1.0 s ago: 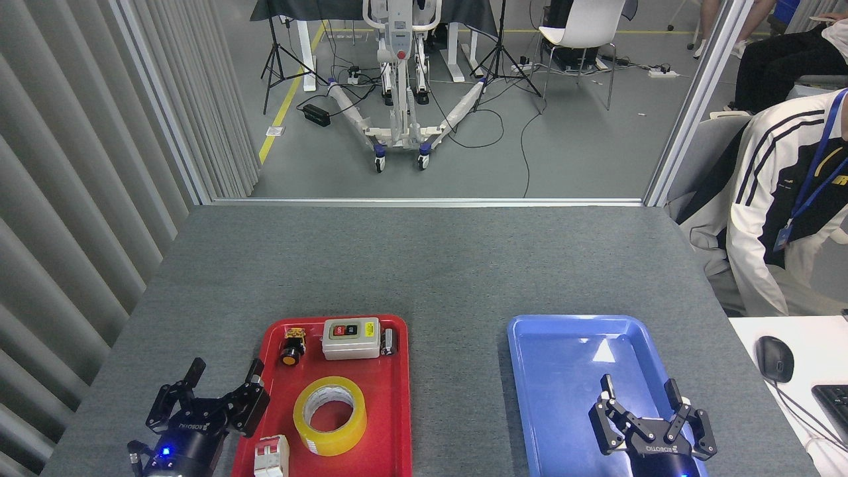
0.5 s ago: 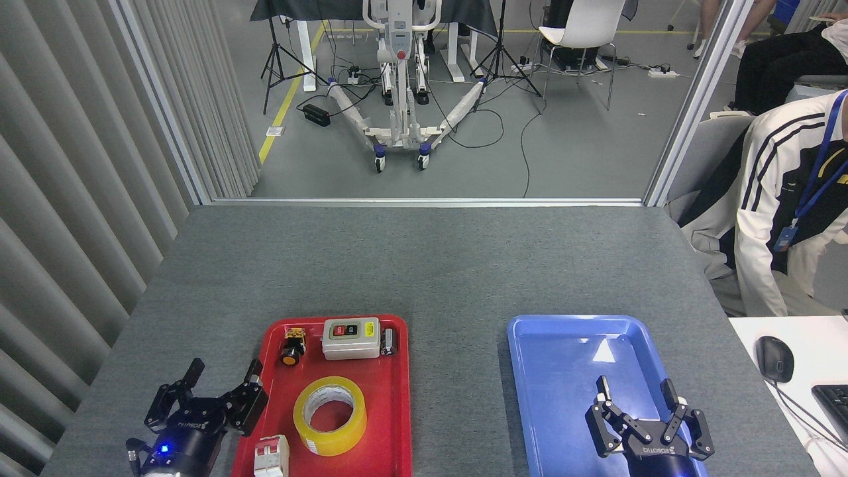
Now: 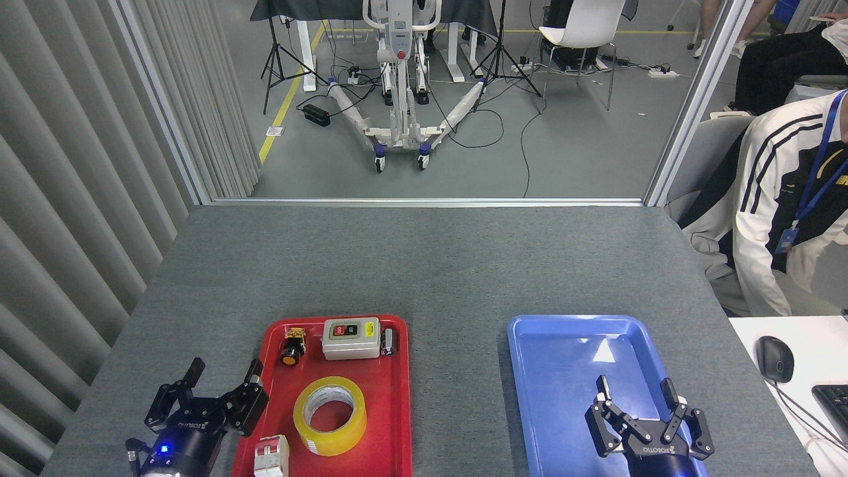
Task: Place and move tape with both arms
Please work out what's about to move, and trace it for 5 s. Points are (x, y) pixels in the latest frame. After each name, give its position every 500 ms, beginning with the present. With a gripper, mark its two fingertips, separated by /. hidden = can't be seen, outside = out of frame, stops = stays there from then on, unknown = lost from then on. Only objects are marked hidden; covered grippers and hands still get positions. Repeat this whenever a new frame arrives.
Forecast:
yellow tape roll: (330, 415) (330, 415) (330, 415) (330, 415) (330, 415) (321, 421) (352, 381) (447, 396) (489, 402) (526, 401) (533, 404)
robot's left gripper: (207, 356)/(260, 358) (230, 368)/(279, 378) (277, 370)/(320, 384) (288, 383)/(327, 401) (285, 391)/(315, 406) (298, 406)/(307, 411) (338, 365)/(341, 368) (439, 377)/(440, 378) (480, 383)/(480, 383) (514, 382)/(514, 382) (520, 385)/(520, 385)
robot's right gripper: (660, 379)/(601, 378) (657, 381)/(598, 380) (653, 382)/(595, 382) (652, 383)/(593, 384) (652, 382)/(593, 384) (652, 384)/(593, 385) (652, 384)/(593, 385) (607, 386)/(560, 414) (589, 403)/(549, 439) (566, 407)/(527, 448) (539, 419)/(521, 439)

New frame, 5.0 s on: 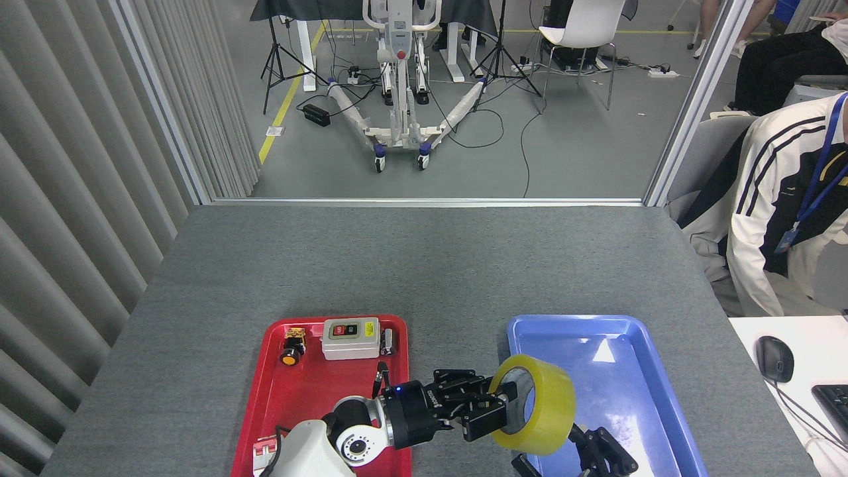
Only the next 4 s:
yellow tape roll: (533, 404) (542, 402) (567, 390) (593, 392) (621, 413) (613, 424) (604, 427) stops
robot's left gripper: (520, 384)/(520, 384) (498, 373)/(523, 405) (416, 328)/(441, 346) (291, 322)/(338, 326) (285, 309)/(337, 305) (309, 331)/(363, 337) (292, 332)/(345, 334) (288, 342)/(339, 345) (255, 340)/(307, 339)
robot's right gripper: (542, 417)/(520, 443) (536, 429)/(536, 429) (547, 427)/(547, 427) (573, 398)/(573, 398) (614, 425)/(581, 439) (634, 378)/(582, 391) (682, 340)/(621, 346) (685, 357)/(624, 359) (688, 358)/(627, 358)

